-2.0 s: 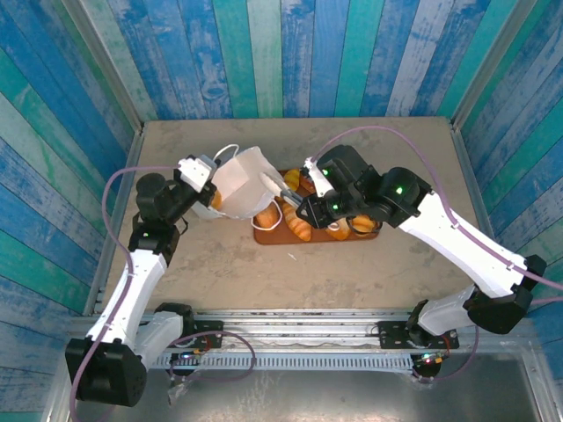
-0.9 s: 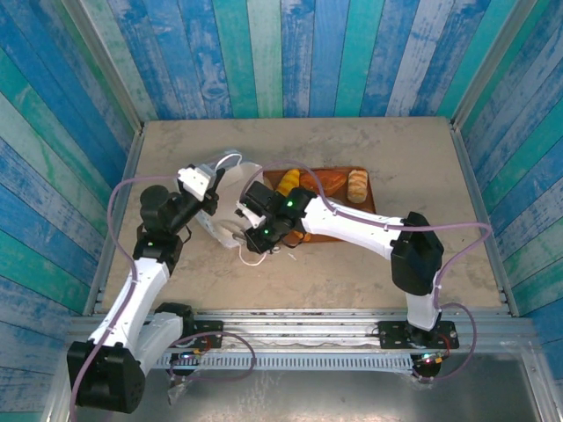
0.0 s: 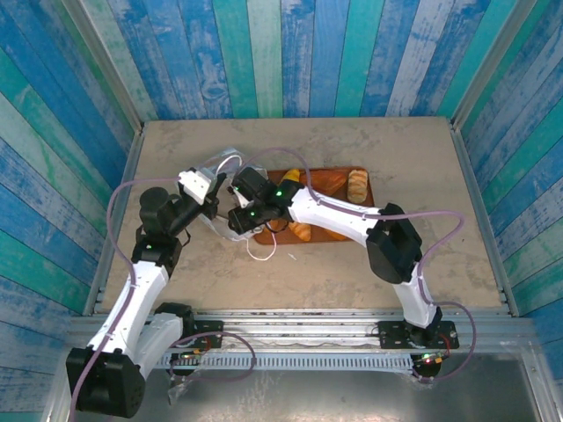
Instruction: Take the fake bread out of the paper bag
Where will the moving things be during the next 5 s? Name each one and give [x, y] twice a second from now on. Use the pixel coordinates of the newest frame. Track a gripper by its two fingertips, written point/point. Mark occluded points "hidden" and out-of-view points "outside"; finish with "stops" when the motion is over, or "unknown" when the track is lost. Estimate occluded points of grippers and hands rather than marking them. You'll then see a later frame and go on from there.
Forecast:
white patterned paper bag: [226, 193] [213, 198] [211, 196] [208, 195] [205, 194] [204, 197] [203, 201] [207, 201] [214, 200] stops
white-tipped metal tongs: [230, 219] [228, 221] [235, 222] [227, 222] [220, 222] [223, 222] [226, 221] [234, 220] [246, 220] [257, 218] [258, 215]
left gripper: [222, 172]/[225, 175] [222, 174]/[225, 177] [222, 174]/[225, 177] [222, 175]/[225, 178] [221, 176]/[225, 178] [220, 176]/[224, 178] [219, 176]/[223, 178] [221, 175]/[225, 177] [225, 173]/[229, 176] [230, 174]/[233, 176] [236, 184]/[238, 187]
right gripper: [230, 227]/[236, 218] [225, 225]/[231, 217] [236, 233]/[243, 226] [228, 235]/[235, 228] [222, 236]/[230, 230] [225, 233]/[233, 227] [228, 231]/[236, 224] [237, 229]/[244, 222] [249, 228]/[256, 221] [260, 226]/[267, 220] [261, 224]/[268, 217]

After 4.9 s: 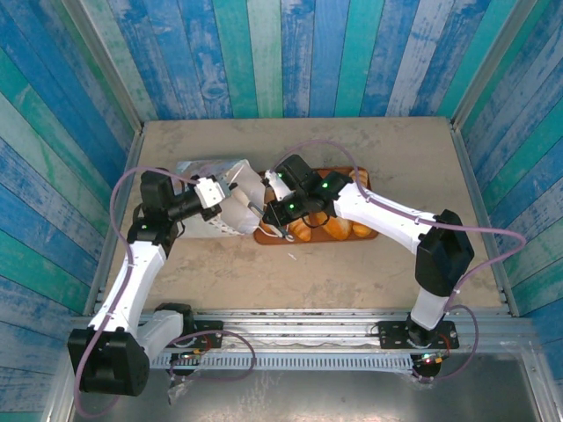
white-tipped metal tongs: [259, 213] [252, 226] [239, 223] [231, 218] [228, 220] [231, 223] [243, 226] [243, 227] [237, 224] [230, 219] [223, 213]
left gripper: [234, 183]/[237, 186] [242, 189]/[244, 193] [244, 190]/[246, 193] [245, 186]/[247, 190] [245, 183]/[246, 187] [245, 187]/[246, 191] [245, 194]/[247, 197] [246, 183]/[248, 186] [241, 163]/[244, 166] [238, 141]/[240, 144] [241, 137]/[243, 140]
right gripper: [263, 222]/[270, 215] [253, 232]/[260, 226] [239, 230]/[246, 225] [232, 225]/[239, 219] [232, 229]/[239, 222] [235, 232]/[241, 225] [246, 232]/[251, 225] [248, 232]/[252, 226] [241, 229]/[246, 223] [233, 225]/[239, 217] [225, 221]/[231, 213]

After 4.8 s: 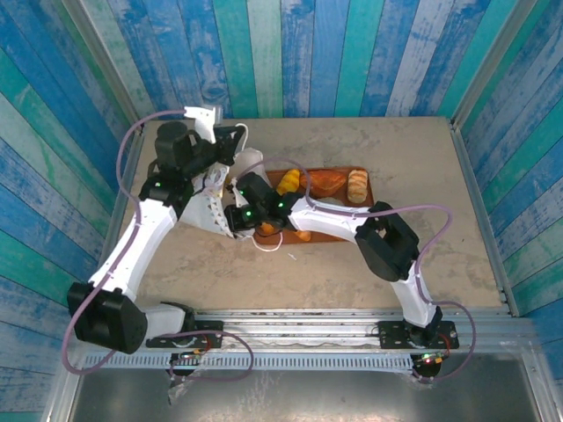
white patterned paper bag: [218, 193] [229, 186] [231, 188] [230, 187] [230, 184] [229, 181] [228, 180] [227, 180] [226, 180] [223, 185] [222, 189]
white-tipped metal tongs: [223, 217] [223, 208] [233, 211] [243, 206] [244, 197] [240, 188] [237, 189] [236, 195] [234, 201] [230, 205] [229, 209]
left gripper: [242, 127]/[244, 131] [240, 150]/[242, 154] [232, 162]/[233, 166] [228, 161]/[230, 165] [227, 158]/[229, 161] [227, 156]/[229, 160] [229, 157]/[231, 161] [230, 159]/[232, 163] stops
right gripper: [227, 224]/[232, 216] [223, 215]/[229, 208] [233, 217]/[239, 211] [242, 212]/[248, 206] [243, 203]/[249, 197] [238, 196]/[245, 190] [236, 194]/[243, 189] [234, 195]/[241, 190] [233, 196]/[240, 191] [231, 203]/[238, 199] [228, 214]/[236, 209]

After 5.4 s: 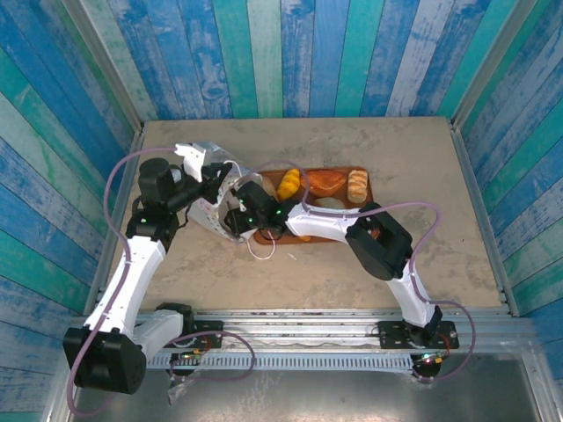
white patterned paper bag: [222, 192] [222, 192] [222, 191] [216, 190] [215, 185] [224, 179] [225, 178] [222, 181] [216, 185] [216, 182] [216, 178]
white-tipped metal tongs: [229, 212] [227, 214] [220, 218] [215, 215] [218, 208] [229, 205] [230, 203] [231, 203] [236, 206] [262, 206] [288, 207]
round fluted orange bread: hidden hidden hidden hidden hidden hidden hidden hidden [215, 182] [241, 178] [267, 173]
left gripper: [230, 164]/[232, 167] [230, 164]/[232, 167] [232, 164]/[234, 168] [235, 171]/[237, 174] [233, 171]/[235, 175] [229, 175]/[231, 178] [227, 175]/[228, 179] [219, 168]/[221, 171] [209, 156]/[212, 159] [205, 146]/[208, 148] [201, 136]/[204, 137]
right gripper: [226, 222]/[234, 218] [223, 227]/[231, 222] [218, 231]/[226, 227] [213, 228]/[221, 223] [218, 221]/[226, 215] [231, 216]/[238, 211] [231, 213]/[238, 207] [232, 211]/[238, 206] [238, 214]/[244, 208] [267, 219]/[274, 213] [297, 223]/[303, 218]

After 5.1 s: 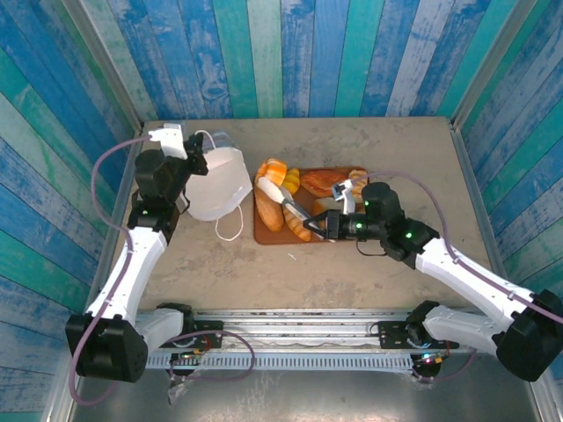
white patterned paper bag: [216, 178] [217, 178] [218, 179] [218, 180] [218, 179] [218, 179] [218, 179] [224, 176] [231, 171] [216, 172] [211, 166]
white-tipped metal tongs: [293, 207] [310, 205] [312, 207] [314, 213] [318, 214] [325, 220] [341, 226] [372, 214] [407, 198] [412, 196] [408, 194]
round fluted orange bread: [272, 172] [293, 176] [296, 181] [300, 188] [305, 194] stops
left gripper: [200, 134]/[203, 135] [202, 134]/[206, 136] [205, 135]/[209, 137] [208, 136]/[211, 138] [208, 136]/[211, 138] [208, 136]/[211, 138] [208, 136]/[211, 138] [199, 126]/[203, 128] [189, 113]/[192, 115] [181, 112]/[184, 114] [181, 103]/[185, 105]
right gripper: [303, 224]/[309, 219] [318, 219]/[323, 214] [319, 220]/[324, 214] [321, 224]/[326, 219] [323, 225]/[328, 220] [329, 230]/[334, 225] [341, 235]/[347, 230] [369, 224]/[376, 221] [401, 209]/[409, 208] [406, 202]/[414, 202] [402, 198]/[413, 198]

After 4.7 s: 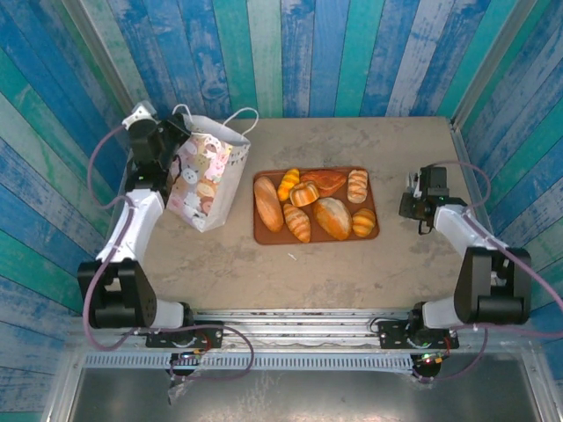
white patterned paper bag: [208, 172] [213, 161] [218, 150] [223, 139] [225, 138] [235, 134] [237, 134] [231, 136] [224, 139] [215, 140] [216, 141]
white-tipped metal tongs: [411, 197] [405, 193] [400, 188] stops
left gripper: [178, 113]/[181, 114] [184, 97]/[187, 99] [189, 82]/[193, 84] [191, 68]/[194, 70] [200, 64]/[203, 67] [204, 62]/[208, 65] [196, 72]/[200, 75] [181, 90]/[185, 93] [169, 101]/[174, 105] [160, 104]/[169, 109] [154, 100]/[163, 104]
right gripper: [405, 200]/[413, 200] [400, 196]/[412, 196] [396, 192]/[411, 192] [391, 190]/[411, 190] [395, 182]/[416, 183] [399, 177]/[419, 179] [400, 176]/[421, 178] [400, 175]/[421, 178] [395, 178]/[416, 180] [387, 182]/[409, 184] [388, 181]/[410, 184]

